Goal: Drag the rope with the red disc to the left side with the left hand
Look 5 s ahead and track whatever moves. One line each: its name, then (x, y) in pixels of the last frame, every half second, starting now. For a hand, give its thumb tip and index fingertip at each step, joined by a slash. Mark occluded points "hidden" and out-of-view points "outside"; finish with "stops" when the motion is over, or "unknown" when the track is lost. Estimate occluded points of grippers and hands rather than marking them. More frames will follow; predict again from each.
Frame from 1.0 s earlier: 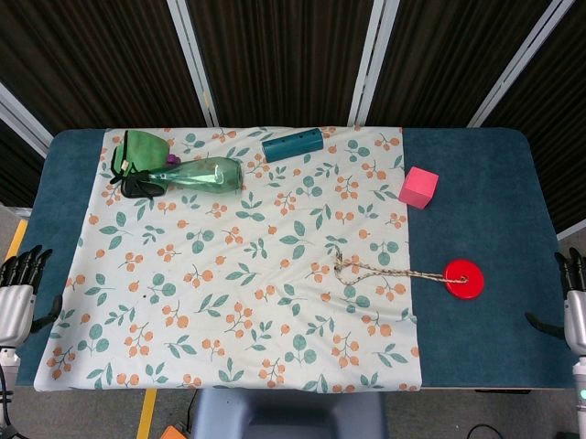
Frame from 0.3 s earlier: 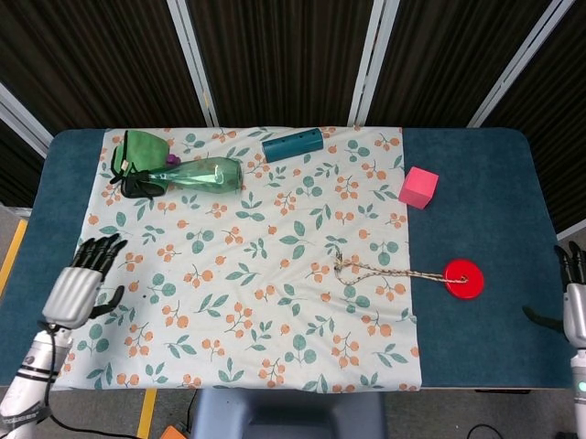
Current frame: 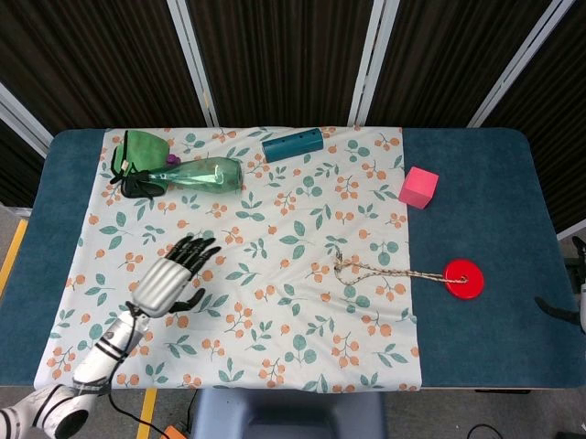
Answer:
red disc: (463, 279) (463, 279) (463, 279) (463, 279) (460, 279) (442, 279) (424, 279) (269, 258) (180, 261) (135, 263) (135, 263)
braided beige rope: (388, 273) (388, 273) (388, 273) (388, 273) (384, 275) (370, 284) (348, 273) (190, 236) (97, 245) (62, 250) (97, 258)
left robot hand: (202, 289)/(221, 248) (279, 305)/(307, 272) (309, 300)/(341, 272) (325, 294)/(351, 273) (329, 284)/(338, 274) (321, 283)/(328, 273) (297, 260)/(303, 250) (135, 211)/(132, 203) outside outside (90, 245)/(94, 239)
right robot hand: (536, 298)/(573, 237) (545, 296)/(584, 240) (555, 297)/(584, 241) (562, 301)/(584, 245) (566, 301)/(584, 245) (562, 300)/(584, 244) (559, 297)/(584, 241) (548, 294)/(584, 239) (544, 296)/(584, 239) (540, 298)/(581, 239) (540, 299)/(581, 241)

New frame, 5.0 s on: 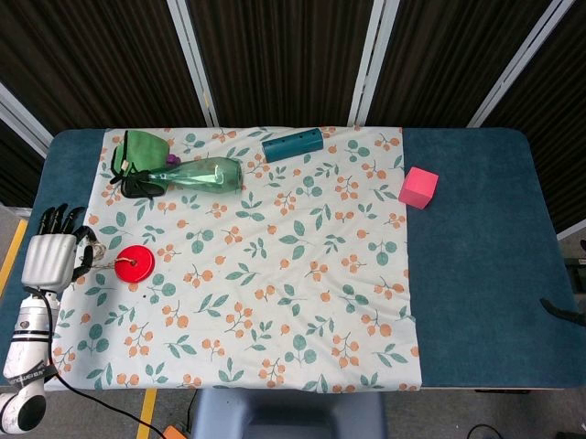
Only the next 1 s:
left robot hand: (90, 245)/(94, 239) (68, 262)/(53, 209) (58, 293)/(46, 241)
right robot hand: (540, 299)/(581, 241) (538, 299)/(578, 240) (522, 311)/(554, 250)

